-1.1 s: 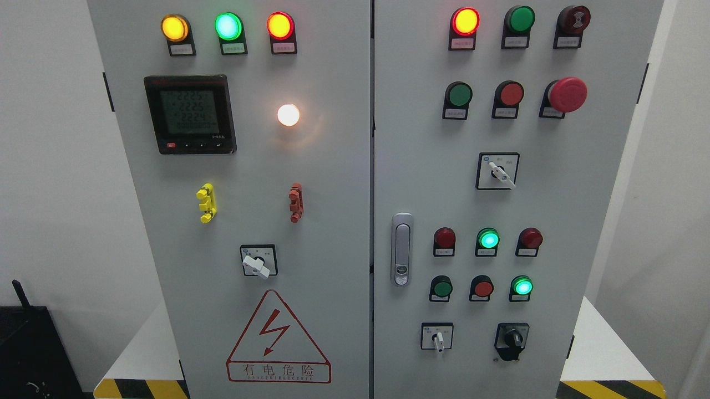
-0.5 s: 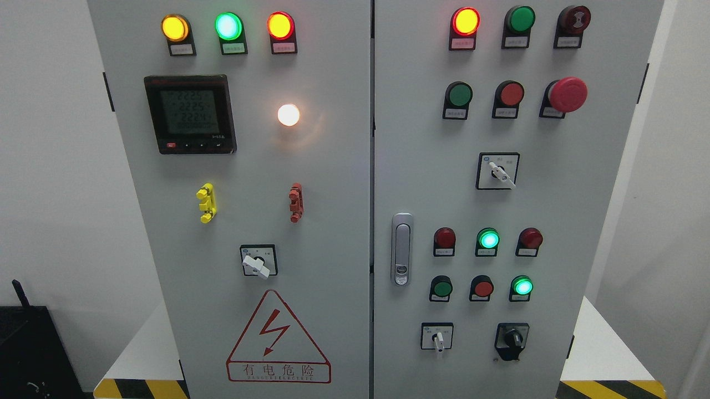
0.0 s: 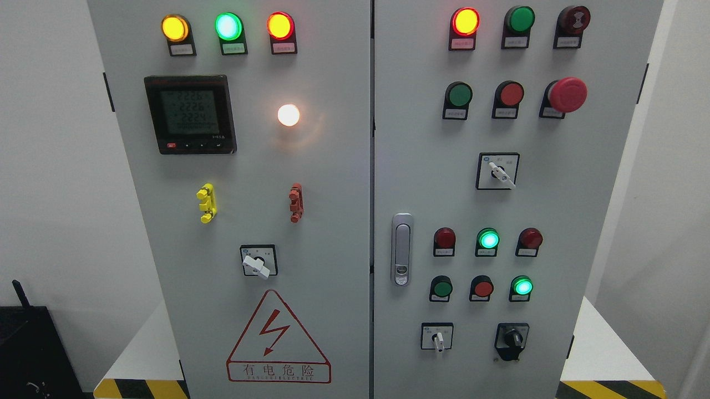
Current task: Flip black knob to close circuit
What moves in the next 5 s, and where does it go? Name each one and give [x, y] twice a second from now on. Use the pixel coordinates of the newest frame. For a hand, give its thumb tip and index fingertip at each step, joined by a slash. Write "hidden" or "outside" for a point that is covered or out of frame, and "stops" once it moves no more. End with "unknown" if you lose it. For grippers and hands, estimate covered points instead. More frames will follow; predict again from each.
right robot hand: outside outside outside outside outside outside [495, 394]/[540, 383] [490, 380]/[535, 366] [493, 367]/[539, 357] [500, 359]/[546, 353] [506, 357]/[550, 351]

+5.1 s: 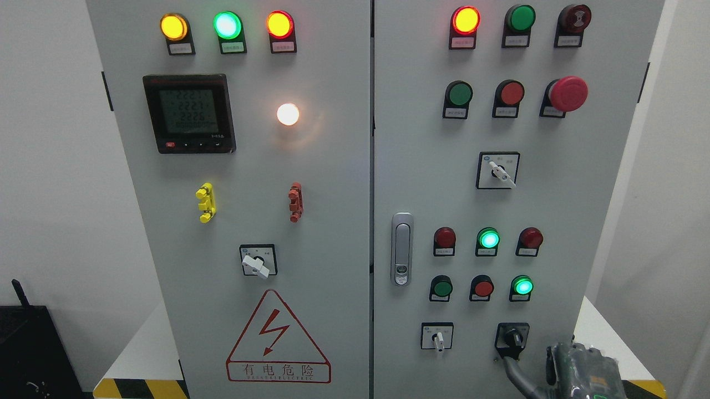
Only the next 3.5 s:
right robot hand: [507, 357]/[550, 350] [503, 354]/[546, 346] [504, 353]/[548, 345] [509, 354]/[554, 344] [514, 354]/[558, 343] [515, 357]/[559, 346] [505, 371]/[547, 361] [495, 386]/[535, 376]

